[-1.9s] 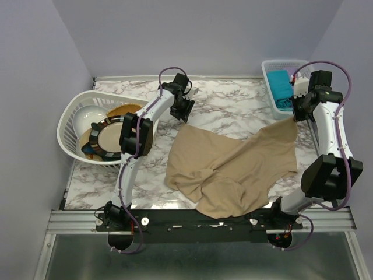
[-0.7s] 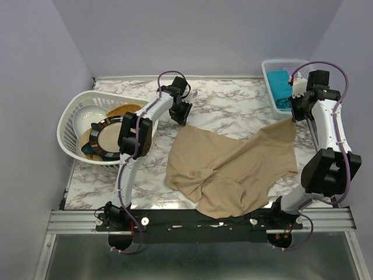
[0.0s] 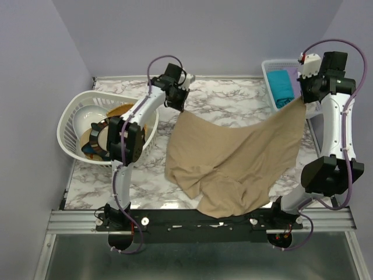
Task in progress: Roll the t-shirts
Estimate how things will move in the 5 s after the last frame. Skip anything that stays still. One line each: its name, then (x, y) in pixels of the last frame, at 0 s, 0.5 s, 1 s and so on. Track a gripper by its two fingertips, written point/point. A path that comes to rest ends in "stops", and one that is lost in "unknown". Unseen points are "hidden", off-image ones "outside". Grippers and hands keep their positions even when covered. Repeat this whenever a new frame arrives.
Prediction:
tan t-shirt: (233, 158) (227, 111) (239, 90) (244, 98) (253, 144) (237, 162) (221, 170) (217, 171) (218, 161) (219, 154) (217, 155)
robot's left gripper: (182, 110)/(182, 110) (149, 55)/(149, 55) (144, 49)/(144, 49) (127, 62)/(127, 62) (98, 89)/(98, 89) (119, 65)/(119, 65) (166, 107)/(166, 107) (168, 100)/(168, 100) (171, 92)/(171, 92) (174, 85)/(174, 85) (173, 87)/(173, 87)
robot's right gripper: (304, 98)/(304, 98) (323, 70)/(323, 70) (364, 20)/(364, 20) outside outside outside (288, 116)/(288, 116) (288, 108)/(288, 108) (294, 106)/(294, 106) (299, 104)/(299, 104) (297, 119)/(297, 119)

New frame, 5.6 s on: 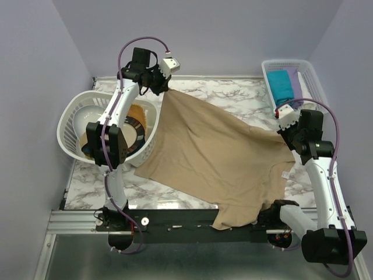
tan t-shirt: (213, 157) (213, 164) (213, 168) (213, 168) (213, 169) (213, 169) (214, 170) (214, 170) (214, 170) (216, 169) (219, 166)
robot's left gripper: (167, 89)/(167, 89) (166, 108)/(166, 108) (168, 113)/(168, 113) (168, 120)/(168, 120) (159, 122)/(159, 122) (159, 123)/(159, 123) (156, 141)/(156, 141) (154, 148)/(154, 148) (160, 134)/(160, 134) (164, 128)/(164, 128) (169, 121)/(169, 121)
robot's right gripper: (291, 138)/(291, 138) (291, 152)/(291, 152) (286, 162)/(286, 162) (282, 164)/(282, 164) (278, 168)/(278, 168) (276, 170)/(276, 170) (273, 171)/(273, 171) (273, 172)/(273, 172) (274, 173)/(274, 173) (287, 171)/(287, 171) (304, 156)/(304, 156)

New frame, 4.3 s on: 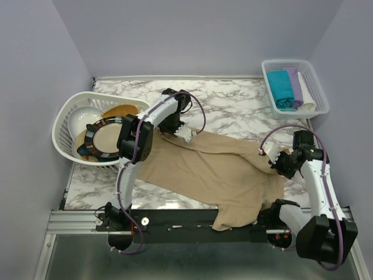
tan t-shirt: (214, 170) (218, 167) (222, 164) (228, 155) (228, 154) (225, 156) (225, 156) (226, 154) (225, 154) (223, 157) (222, 159)
robot's left gripper: (162, 132)/(162, 132) (168, 122)/(168, 122) (172, 113)/(172, 113) (183, 92)/(183, 92) (186, 81)/(186, 81) (176, 89)/(176, 89) (182, 88)/(182, 88) (190, 88)/(190, 88) (180, 91)/(180, 91) (174, 101)/(174, 101) (170, 107)/(170, 107)
robot's right gripper: (279, 172)/(279, 172) (300, 161)/(300, 161) (308, 147)/(308, 147) (317, 130)/(317, 130) (312, 130)/(312, 130) (285, 149)/(285, 149) (285, 154)/(285, 154) (299, 135)/(299, 135) (296, 144)/(296, 144) (288, 158)/(288, 158) (281, 162)/(281, 162)

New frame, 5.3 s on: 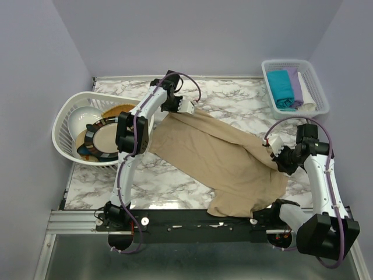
tan t-shirt: (222, 159) (222, 160) (224, 159) (224, 159) (224, 159) (226, 157) (228, 156) (228, 156) (232, 154) stops
robot's left gripper: (168, 110)/(168, 110) (166, 115)/(166, 115) (165, 101)/(165, 109) (178, 101)/(178, 101) (176, 107)/(176, 107) (175, 107)/(175, 107) (174, 104)/(175, 105) (178, 105)/(178, 105) (177, 112)/(177, 112) (178, 109)/(178, 109) (174, 96)/(178, 99)
robot's right gripper: (279, 169)/(279, 169) (282, 174)/(282, 174) (286, 159)/(292, 152) (283, 154)/(287, 150) (286, 155)/(289, 153) (302, 153)/(306, 152) (300, 145)/(306, 143) (291, 144)/(291, 144) (292, 142)/(292, 142) (292, 138)/(292, 137) (281, 132)/(285, 128)

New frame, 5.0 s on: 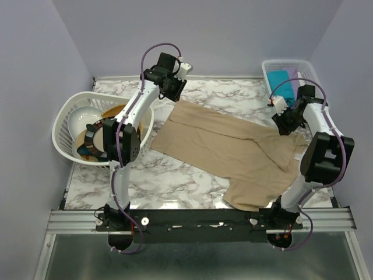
robot's left gripper: (174, 97)/(179, 100) (173, 110)/(178, 113) (173, 109)/(178, 112) (173, 109)/(178, 112) (173, 109)/(178, 112) (173, 111)/(178, 114) (174, 113)/(178, 116) (176, 112)/(180, 115) (176, 119)/(179, 121) (177, 119)/(180, 120) (177, 111)/(180, 112)
robot's right gripper: (280, 134)/(284, 129) (270, 134)/(274, 130) (269, 139)/(272, 135) (269, 140)/(270, 139) (265, 146)/(265, 146) (255, 155)/(255, 155) (244, 145)/(245, 143) (265, 132)/(268, 130) (283, 138)/(284, 137) (286, 136)/(287, 135) (286, 135)/(287, 133)

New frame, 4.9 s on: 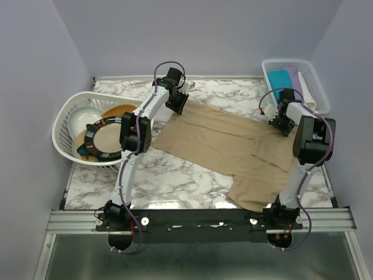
tan t-shirt: (236, 150) (236, 150) (236, 149) (236, 149) (236, 149) (236, 149) (238, 148) (241, 147) (241, 147) (236, 147) (223, 145)
robot's left gripper: (177, 112)/(180, 113) (177, 112)/(179, 113) (177, 111)/(178, 112) (174, 112)/(175, 112) (177, 109)/(178, 109) (175, 113)/(177, 114) (174, 113)/(175, 113) (172, 110)/(175, 111) (180, 98)/(183, 100) (189, 113)/(193, 115) (172, 109)/(177, 110)
robot's right gripper: (286, 135)/(287, 134) (284, 125)/(286, 124) (277, 124)/(278, 122) (274, 123)/(275, 121) (284, 129)/(284, 129) (289, 139)/(289, 139) (287, 133)/(287, 133) (290, 133)/(290, 133) (284, 140)/(288, 133) (286, 136)/(292, 130) (286, 133)/(293, 128)

